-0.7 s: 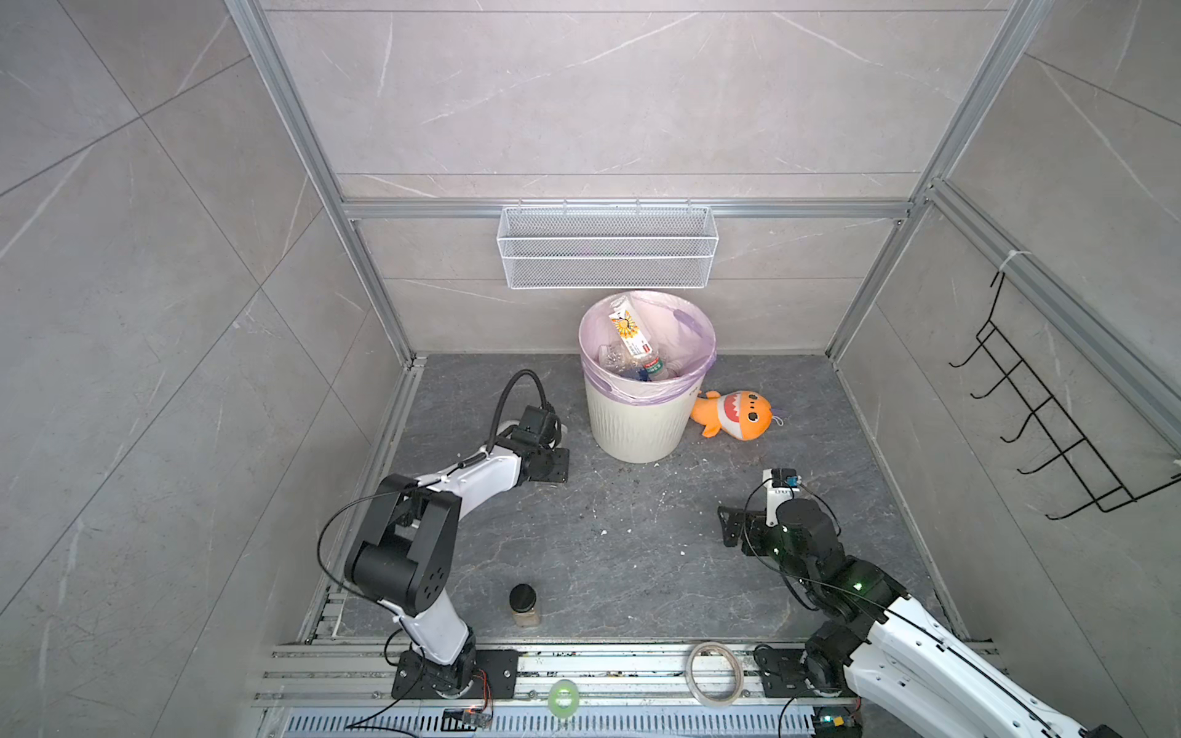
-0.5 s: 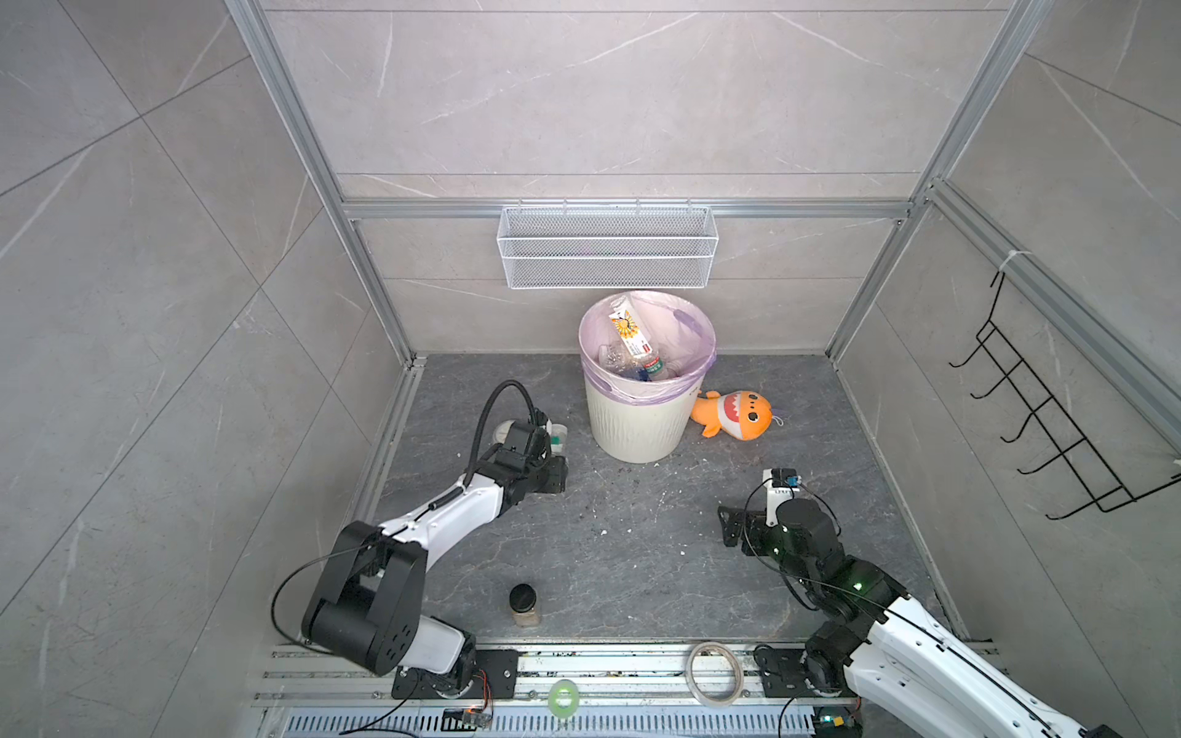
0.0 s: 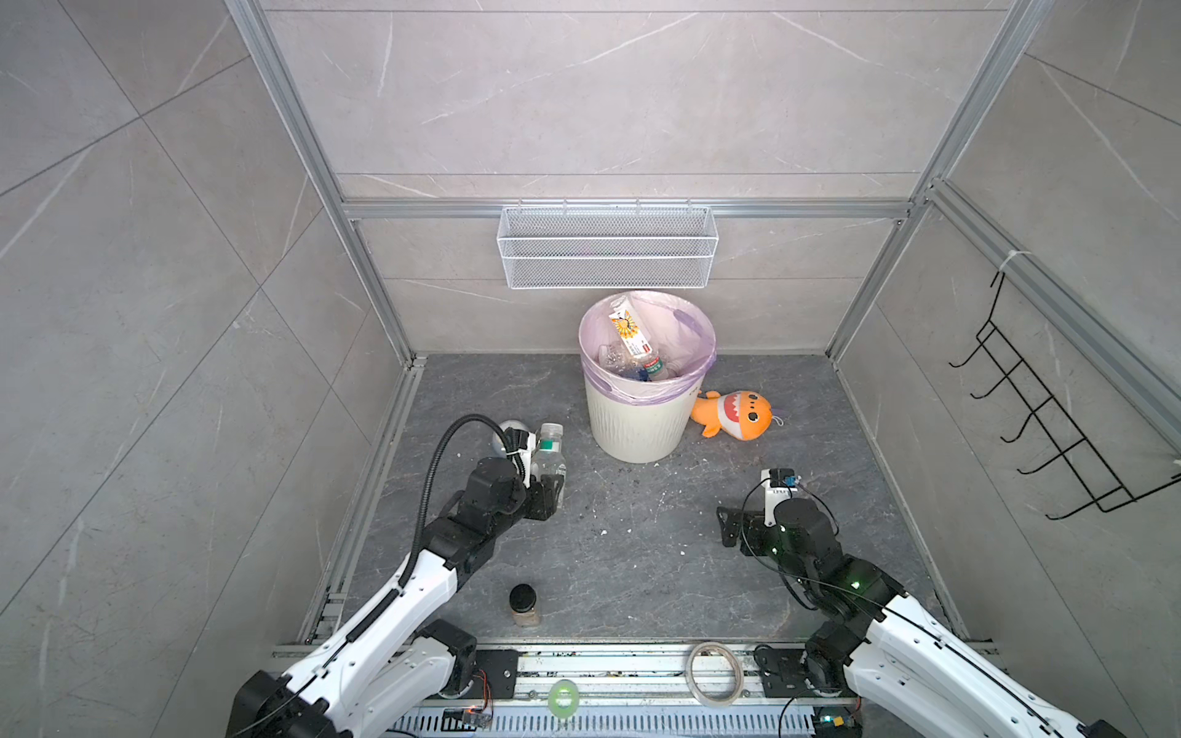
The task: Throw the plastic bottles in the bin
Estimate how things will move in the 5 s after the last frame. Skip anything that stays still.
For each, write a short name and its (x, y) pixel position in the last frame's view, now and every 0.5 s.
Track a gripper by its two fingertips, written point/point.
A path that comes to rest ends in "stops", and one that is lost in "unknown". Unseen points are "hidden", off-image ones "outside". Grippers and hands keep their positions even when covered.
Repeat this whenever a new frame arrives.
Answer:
clear plastic bottle with green label: (550, 459) (621, 342) (660, 317) (661, 367) stops
left gripper: (552, 515)/(563, 480) (624, 388)/(639, 349) (650, 338)/(664, 298) (611, 375)/(620, 343) (565, 409)/(568, 385) (551, 440)/(550, 417) (542, 464)/(537, 442) (527, 478)/(522, 456) (523, 500)/(520, 480) (512, 510)/(512, 490) (506, 504)/(506, 485)
right gripper: (723, 544)/(716, 509) (725, 543)/(717, 508) (725, 543)/(719, 507) (725, 544)/(719, 507) (725, 542)/(719, 506) (725, 540)/(721, 504) (721, 522)/(721, 488) (720, 498)/(724, 465) (720, 489)/(722, 457) (717, 494)/(717, 463) (716, 504)/(715, 471)

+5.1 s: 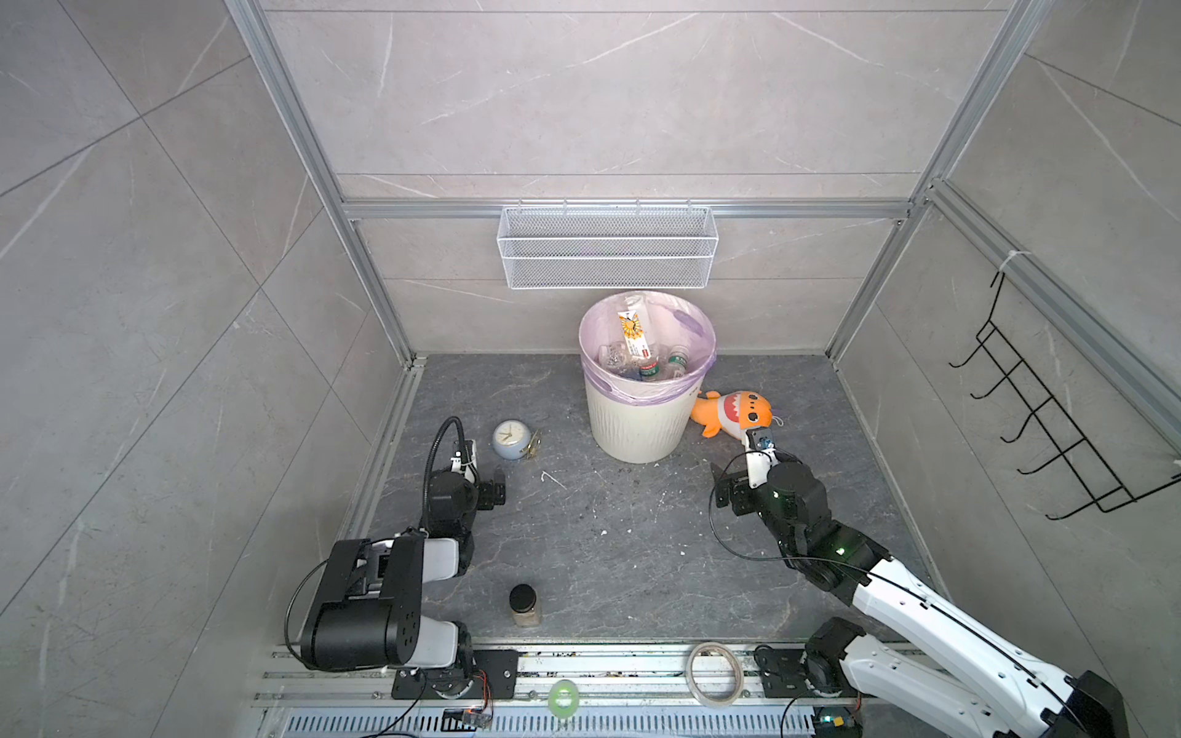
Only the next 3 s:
right gripper: (716, 506)/(714, 472) (716, 507)/(714, 474) (721, 501)/(720, 470) (727, 494)/(726, 467) (733, 487)/(733, 463) stops

